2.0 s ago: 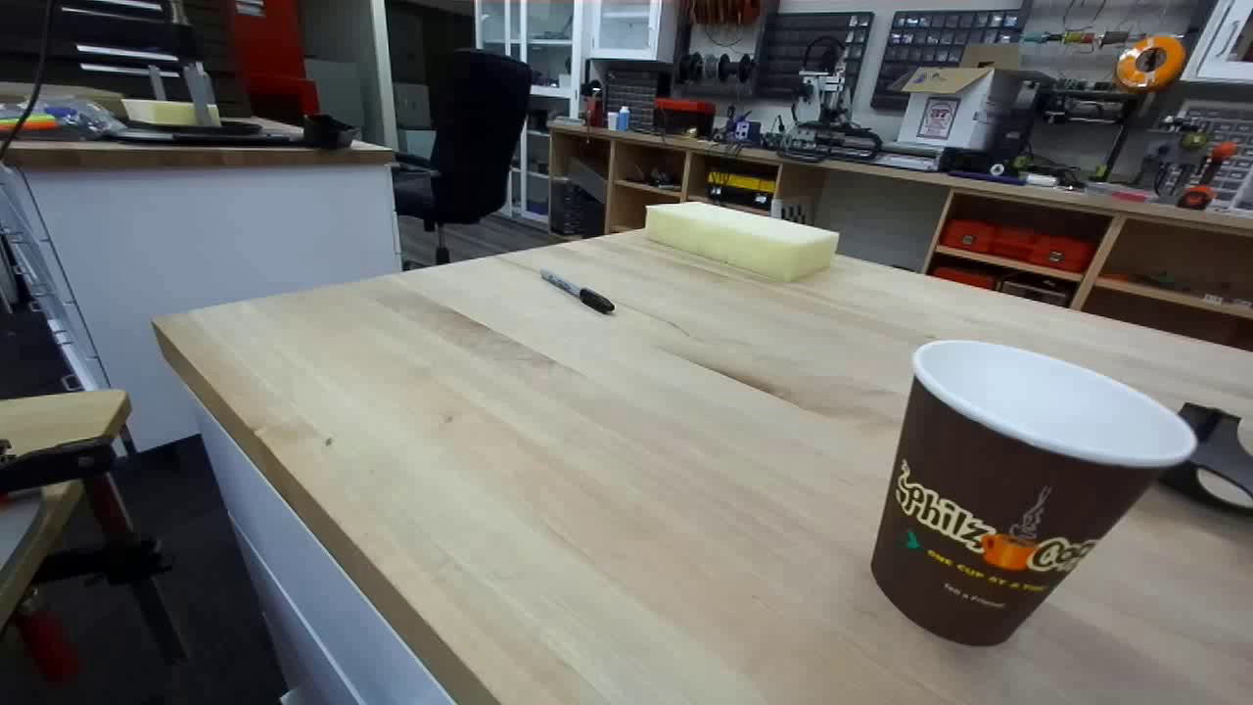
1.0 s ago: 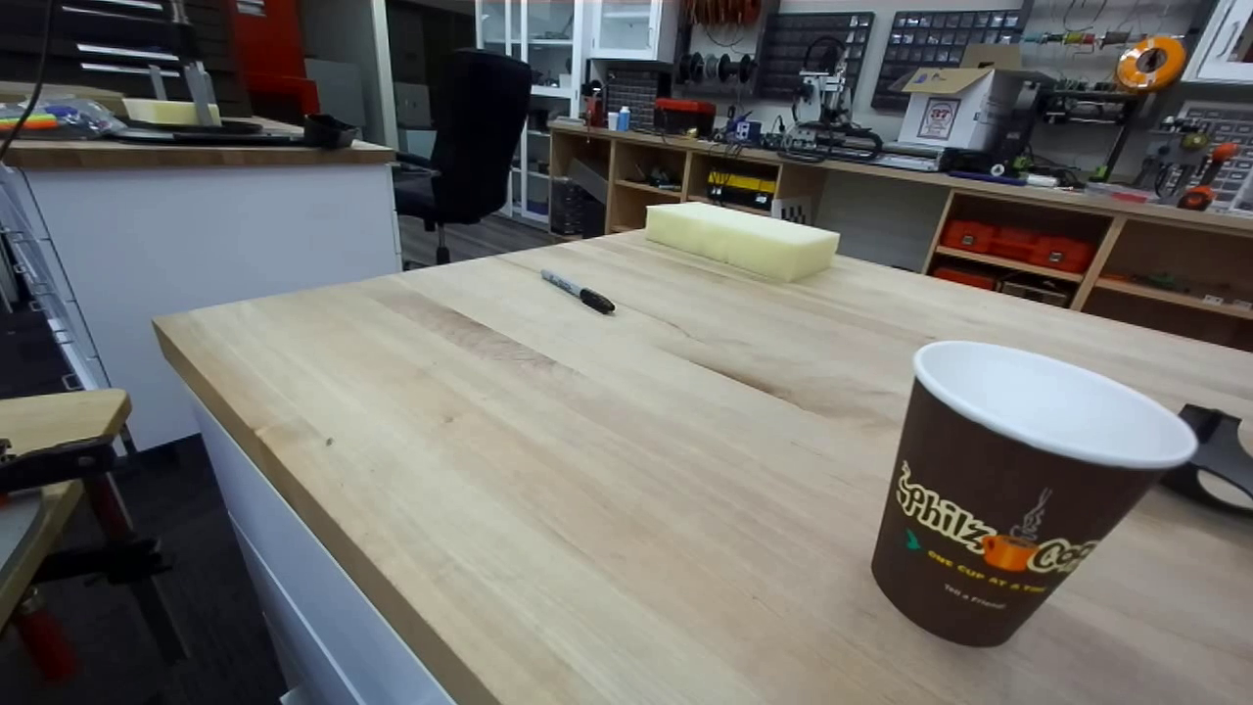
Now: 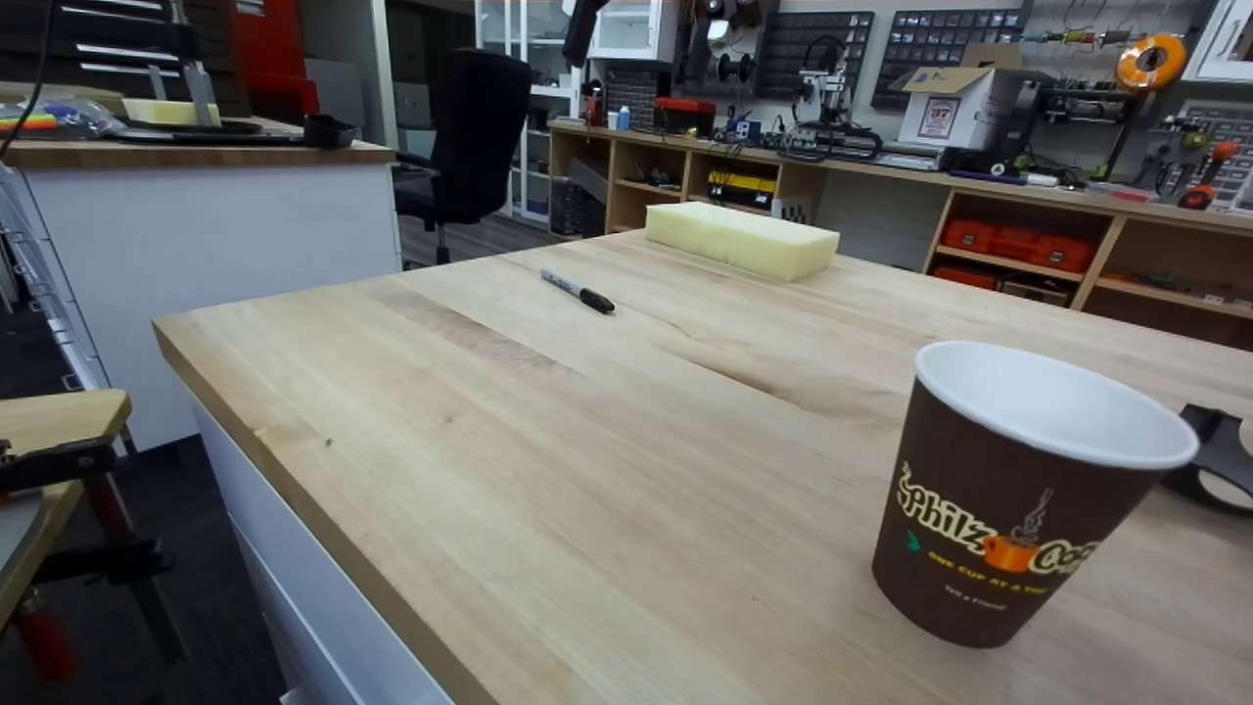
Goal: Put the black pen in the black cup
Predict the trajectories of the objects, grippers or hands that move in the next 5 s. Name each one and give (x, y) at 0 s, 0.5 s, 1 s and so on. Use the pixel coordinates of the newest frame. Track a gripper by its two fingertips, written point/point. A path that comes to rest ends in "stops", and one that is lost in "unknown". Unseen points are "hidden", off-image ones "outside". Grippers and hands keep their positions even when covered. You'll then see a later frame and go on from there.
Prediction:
black robot gripper: (572, 65)/(711, 57) (595, 65)/(711, 73) (583, 97)/(691, 116) (568, 128)/(670, 148) (554, 172)/(649, 189) (553, 224)/(646, 235) (552, 276)/(642, 281) (562, 312)/(637, 314) (593, 317)/(623, 317) (608, 314)/(623, 312) (591, 300)/(607, 300)

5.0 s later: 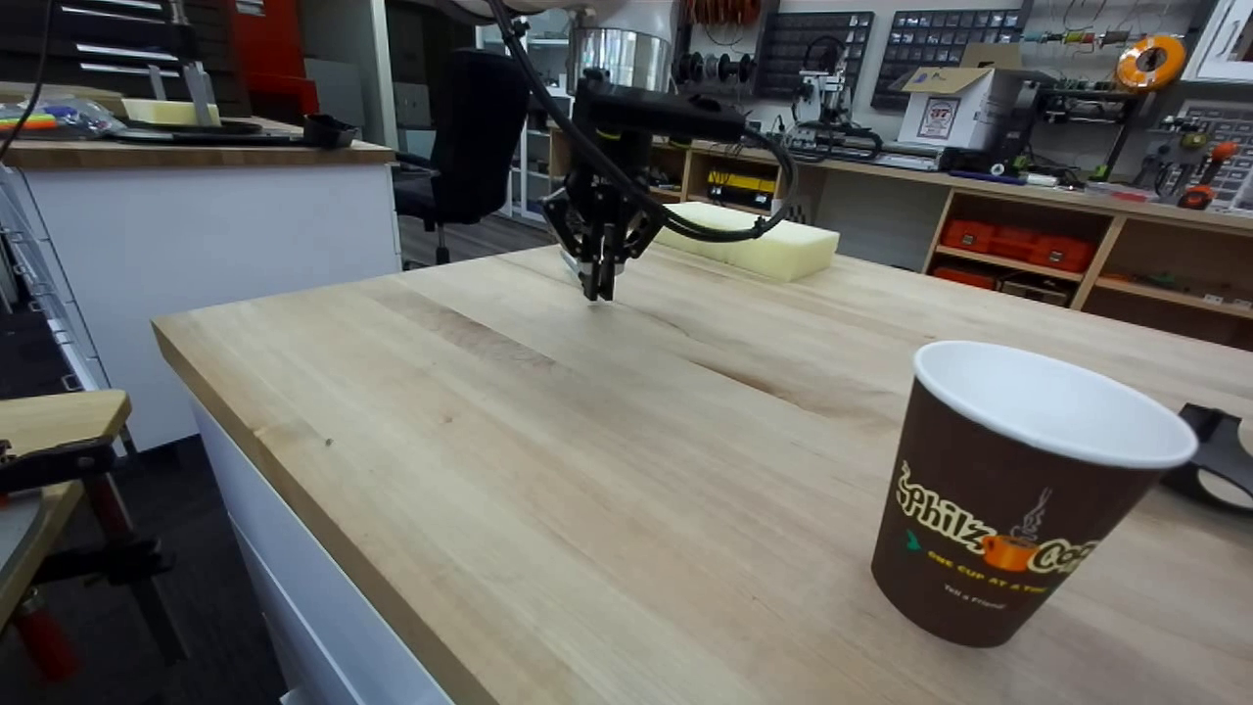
black and grey marker pen: (583, 276) (549, 227) (525, 172) (550, 163) (566, 115) (580, 63) (598, 70) (617, 93) (636, 115) (695, 68) (660, 53)
black robot gripper: (591, 300)/(607, 300) (546, 247)/(564, 250) (511, 184)/(531, 188) (513, 168)/(531, 171) (517, 111)/(538, 117) (522, 51)/(547, 60) (526, 54)/(549, 64) (530, 73)/(551, 83) (534, 91)/(552, 101) (547, 34)/(565, 42) (497, 0)/(521, 4)

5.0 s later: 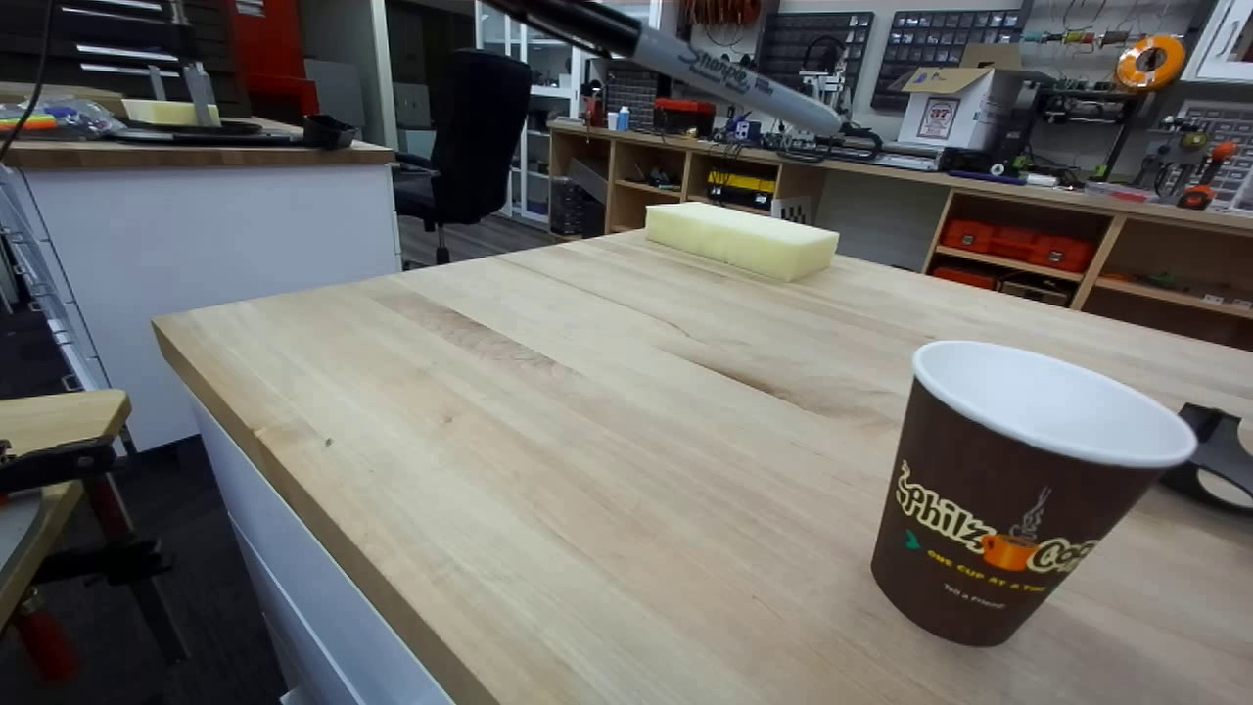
black and grey marker pen: (660, 53) (684, 7) (736, 57) (790, 113) (851, 167) (931, 212) (963, 252) (1000, 330) (1058, 428) (1081, 470) (1081, 470)
black robot gripper: (497, 0)/(521, 4) outside outside outside (673, 91)/(699, 108) (751, 131)/(787, 152) (792, 174)/(833, 196) (814, 190)/(915, 218) (837, 177)/(1035, 215) (908, 70)/(1187, 21) (909, 52)/(1193, 0)

